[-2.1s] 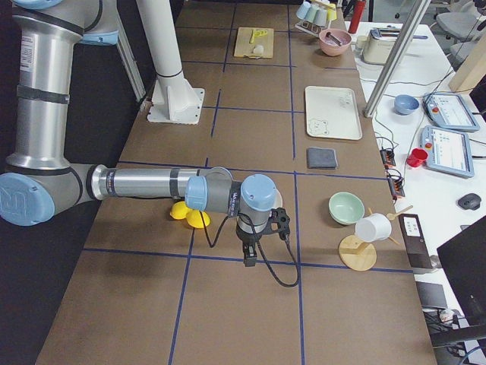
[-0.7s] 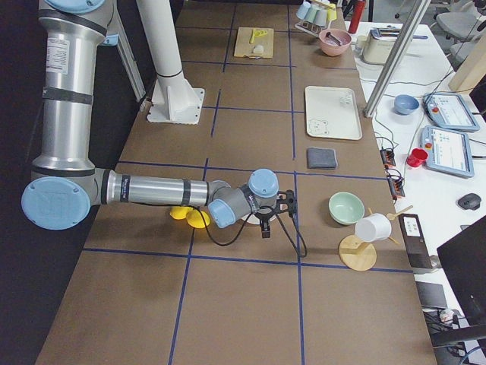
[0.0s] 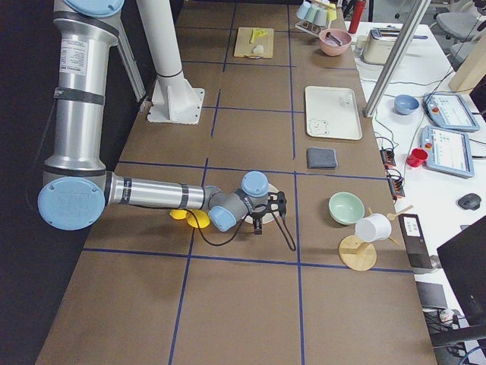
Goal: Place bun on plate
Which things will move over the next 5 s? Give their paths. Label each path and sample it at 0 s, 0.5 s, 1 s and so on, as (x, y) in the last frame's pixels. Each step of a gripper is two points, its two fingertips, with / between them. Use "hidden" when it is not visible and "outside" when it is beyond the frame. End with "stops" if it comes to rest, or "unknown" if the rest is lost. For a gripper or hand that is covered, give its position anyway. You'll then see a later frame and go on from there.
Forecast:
cream round plate: (258, 203) (262, 182) (266, 161) (269, 139) (267, 122) (265, 104) (263, 105) stops
robot's right gripper: (258, 211)/(259, 230) (258, 215)/(258, 218) (265, 197)/(265, 198) (280, 152)/(280, 153) (273, 124)/(273, 125) (263, 114)/(263, 115) (261, 115)/(261, 118) (277, 111)/(275, 126) (289, 123)/(291, 138) (293, 156)/(301, 174) (270, 205)/(277, 228)

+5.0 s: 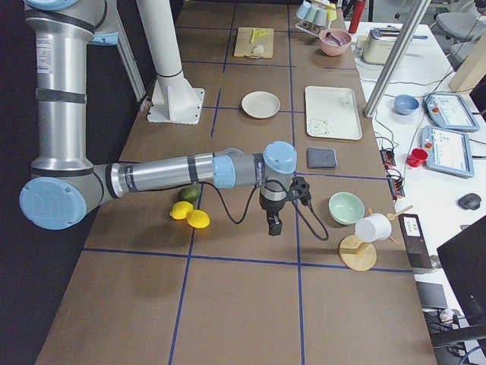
small white bun: (258, 50) (258, 50) (258, 50) (258, 50) (258, 50) (259, 50) (260, 50) (260, 59) (257, 83) (257, 96) (259, 105)
robot's left gripper: outside/(269, 1) outside/(271, 4) (274, 14)/(271, 19) (267, 33)/(265, 40) (261, 43)/(258, 51) (259, 48)/(257, 53) (259, 51)/(258, 53) (265, 56)/(264, 58) (256, 84)/(256, 86) (256, 101)/(256, 104) (259, 108)/(259, 112)
robot's right gripper: (270, 204)/(278, 227) (243, 232)/(247, 258) (241, 234)/(244, 260) stops

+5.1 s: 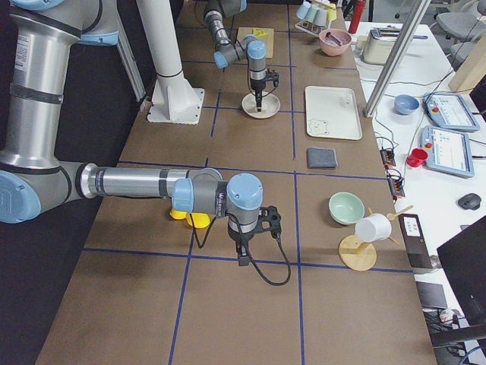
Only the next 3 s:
robot's left gripper: (260, 107)/(260, 112) (262, 89)/(262, 99) (268, 52)/(264, 61) (281, 18)/(275, 26) outside/(278, 2) outside outside

